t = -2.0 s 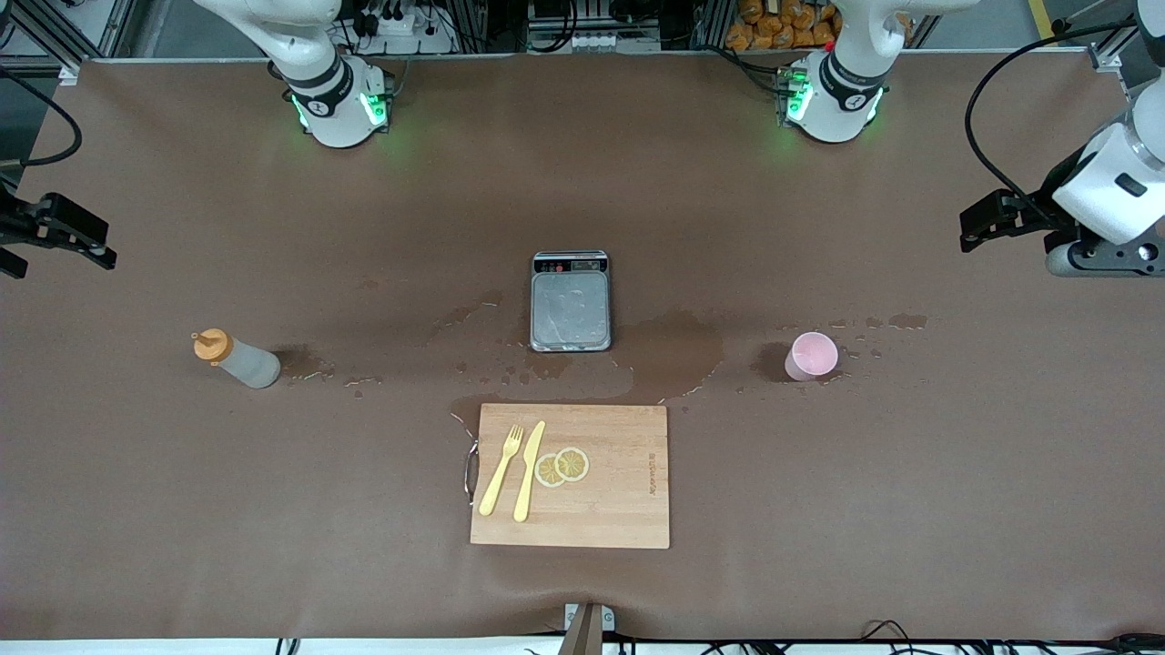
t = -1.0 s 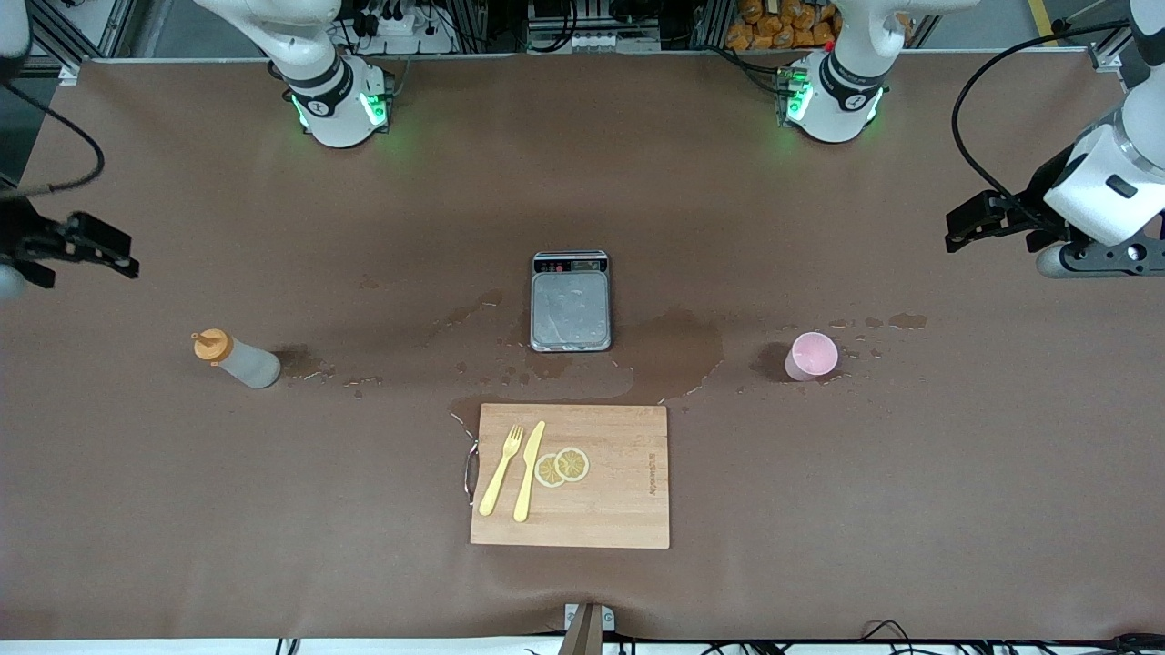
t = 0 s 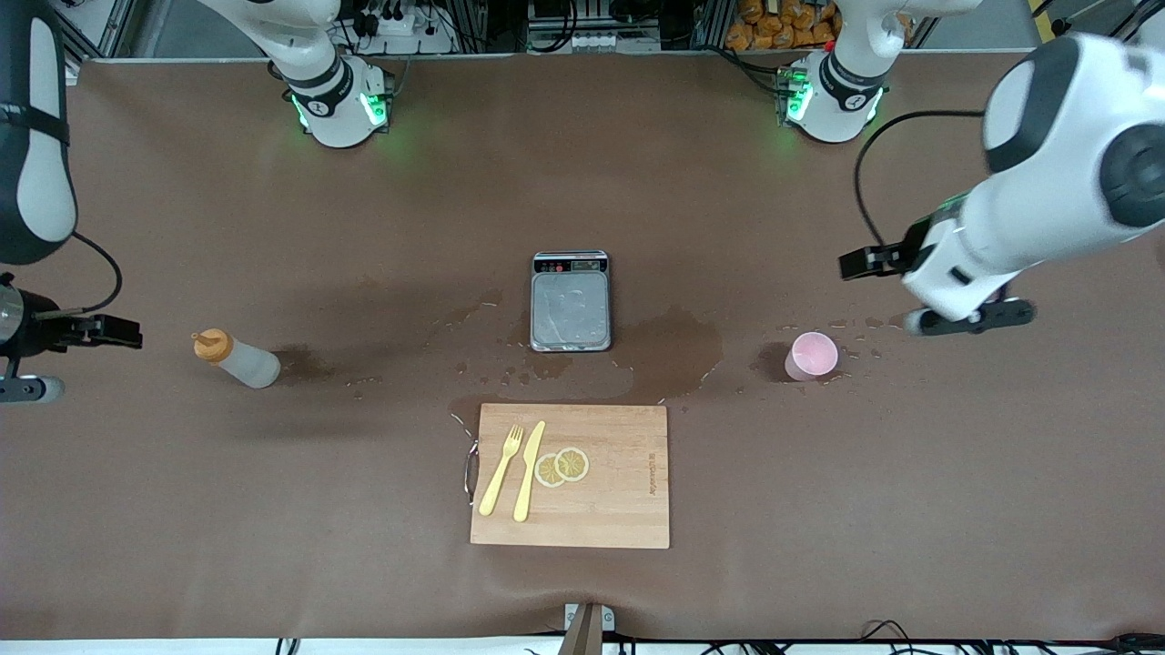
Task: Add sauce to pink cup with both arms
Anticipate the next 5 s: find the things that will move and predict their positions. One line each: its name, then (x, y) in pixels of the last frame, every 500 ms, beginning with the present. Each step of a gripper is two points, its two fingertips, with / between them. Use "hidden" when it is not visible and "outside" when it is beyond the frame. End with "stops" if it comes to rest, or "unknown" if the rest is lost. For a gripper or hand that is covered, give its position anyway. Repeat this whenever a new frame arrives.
robot's left gripper: (847, 273)/(910, 266) (810, 300)/(869, 293) (833, 309)/(897, 303) (837, 328)/(897, 320) (818, 352)/(873, 344) (841, 353)/(892, 347) (825, 355)/(876, 351) (820, 352)/(870, 349) (813, 355)/(855, 353) (830, 354)/(833, 353) (826, 367)/(828, 367)
robot's right gripper: (67, 346)/(136, 342) (47, 374)/(117, 373) (74, 355)/(125, 367) (106, 336)/(134, 365) (128, 331)/(142, 371) (141, 329)/(146, 371) (151, 326)/(142, 374) (196, 323)/(192, 370) (215, 323)/(211, 369) (225, 331)/(219, 377) (237, 334)/(232, 381)

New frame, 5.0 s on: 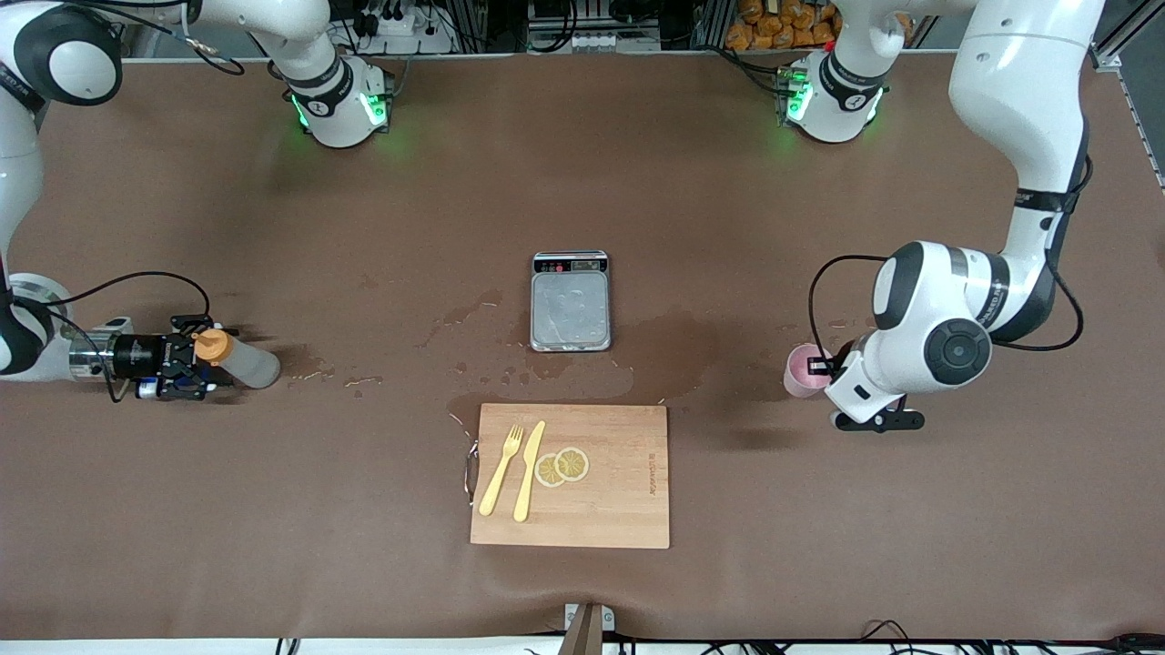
pink cup: (808, 369) (739, 359) (651, 319) (583, 297) (569, 300) stops
sauce bottle with orange cap: (238, 358) (238, 358) (241, 360) (246, 363) (250, 370) (256, 372) (278, 376) (300, 380) (326, 375) (357, 361) (387, 341)
robot's left gripper: (825, 368)/(828, 368) (764, 360)/(766, 360) (674, 315)/(676, 315) (597, 282)/(599, 282) (586, 292)/(588, 292) (570, 291)/(584, 290) (549, 294)/(599, 291) (648, 303)/(707, 296) (823, 335)/(883, 323) (881, 302)/(946, 298) (956, 230)/(1031, 240)
robot's right gripper: (237, 334)/(233, 381) (249, 343)/(247, 375) (251, 348)/(249, 370) (256, 352)/(255, 373) (255, 359)/(255, 381) (261, 359)/(262, 382) (269, 360)/(272, 384) (297, 368)/(299, 392) (336, 360)/(337, 384) (365, 348)/(366, 372) (384, 327)/(384, 351)

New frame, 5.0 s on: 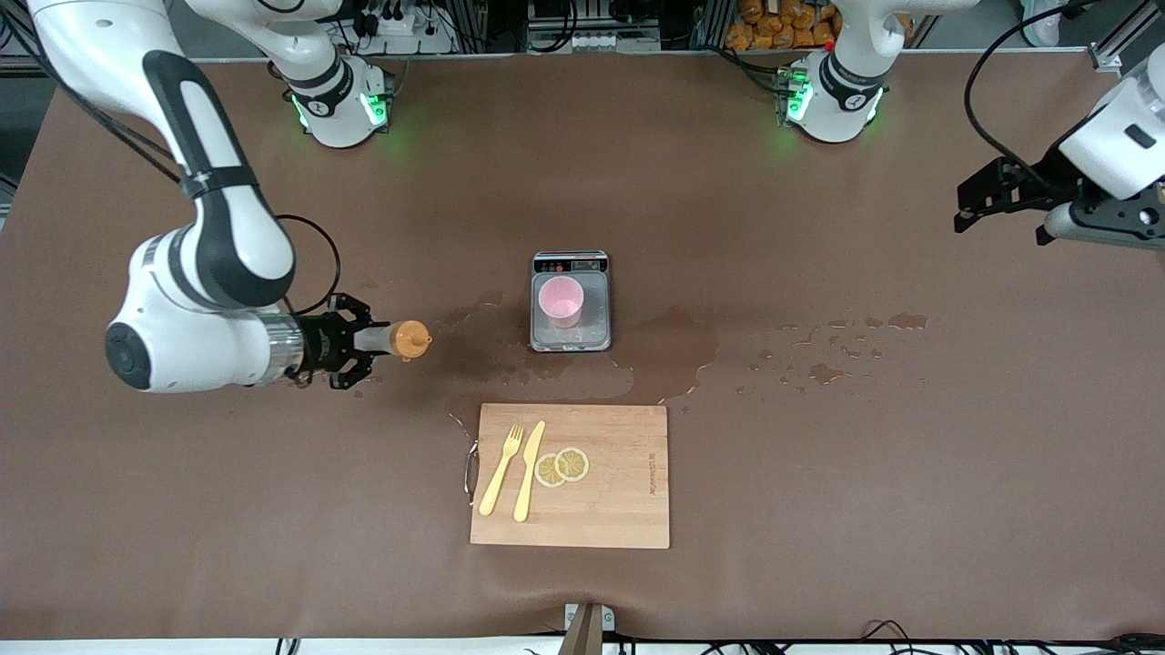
sauce bottle with orange cap: (388, 340) (430, 319) (455, 306) (466, 298) (456, 290) (449, 281) (447, 277) (448, 275) (454, 276) (456, 279) (447, 297)
robot's left gripper: (957, 229)/(1032, 239) (969, 213)/(1044, 225) (982, 198)/(1063, 207) (967, 195)/(1045, 204) (956, 200)/(1033, 210) stops
robot's right gripper: (385, 326)/(385, 350) (419, 306)/(420, 330) (438, 295)/(439, 318) (452, 286)/(451, 308) (438, 272)/(436, 295) (440, 266)/(436, 290) (433, 259)/(429, 283) (437, 253)/(433, 277) (442, 261)/(438, 283) (441, 263)/(437, 284) (434, 281)/(430, 302)

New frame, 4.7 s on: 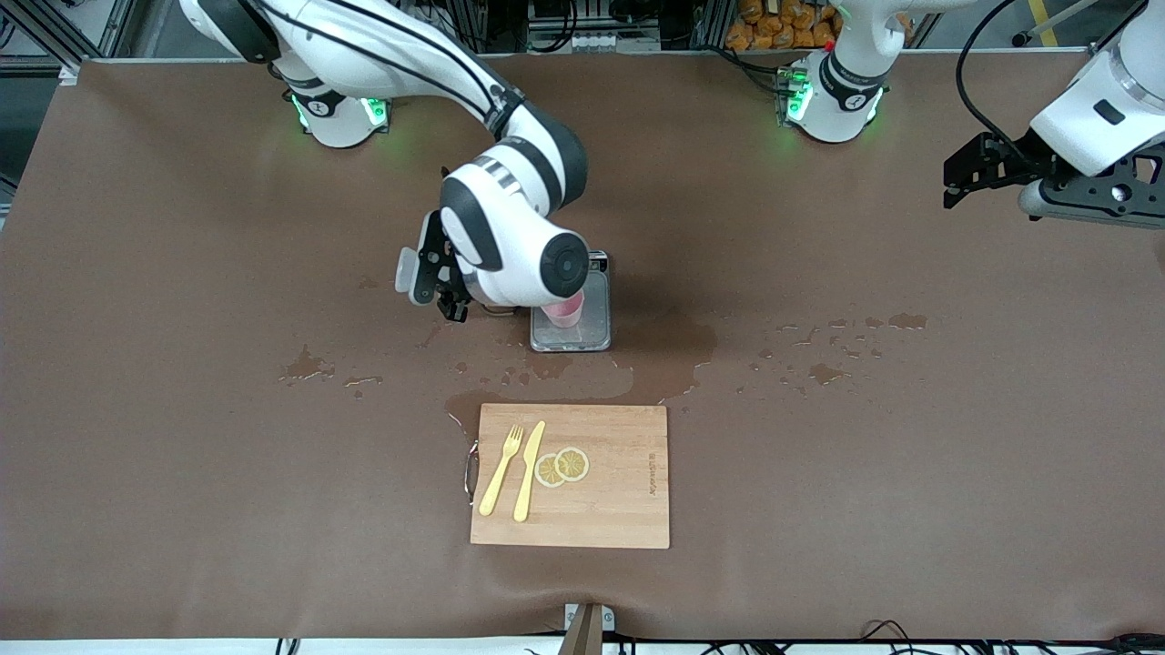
sauce bottle with orange cap: (455, 280) (441, 310) (399, 326) (350, 340) (302, 353) (286, 355) (270, 358) stops
robot's right gripper: (441, 266)/(437, 287) (422, 293)/(420, 315) (399, 307)/(400, 330) (340, 329)/(344, 353) (299, 337)/(305, 359) (275, 344)/(282, 364) (271, 348)/(276, 367) (269, 346)/(272, 364) (267, 341)/(273, 369) (242, 344)/(248, 390) (203, 343)/(211, 389)

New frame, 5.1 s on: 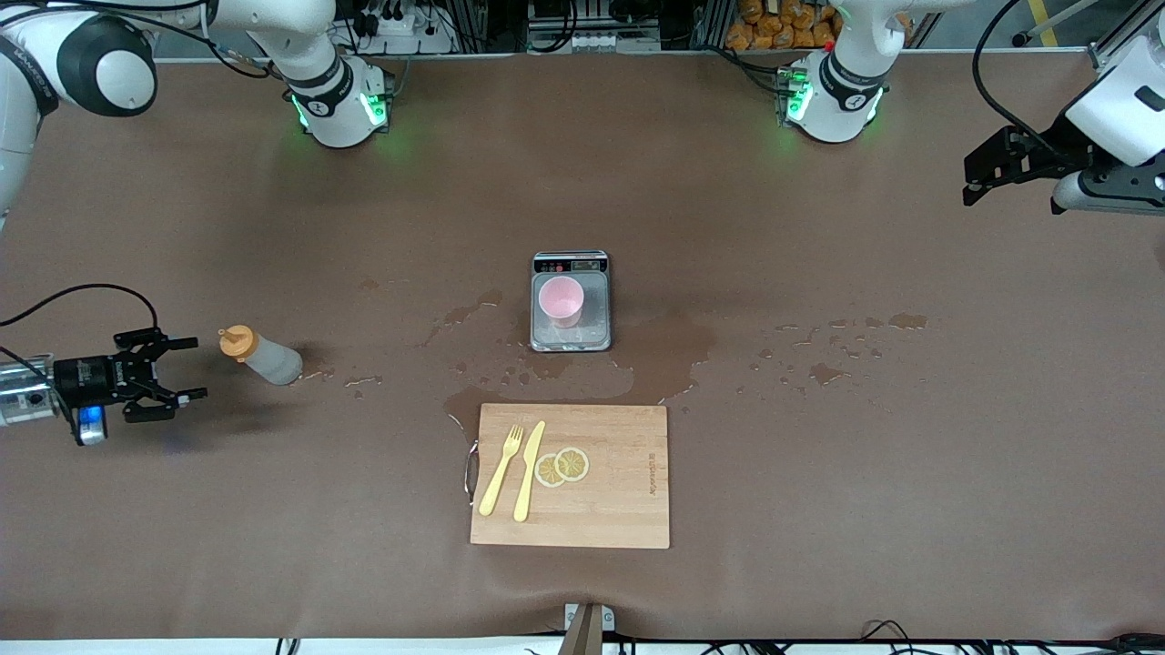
robot's right gripper: (198, 343)/(207, 390) (178, 344)/(199, 389) (158, 319)/(198, 362) (140, 319)/(192, 350) (111, 295)/(163, 316) (144, 294)/(198, 310) (140, 293)/(194, 310) (116, 297)/(174, 314) (88, 299)/(152, 315) (69, 298)/(134, 315) (72, 274)/(139, 290)

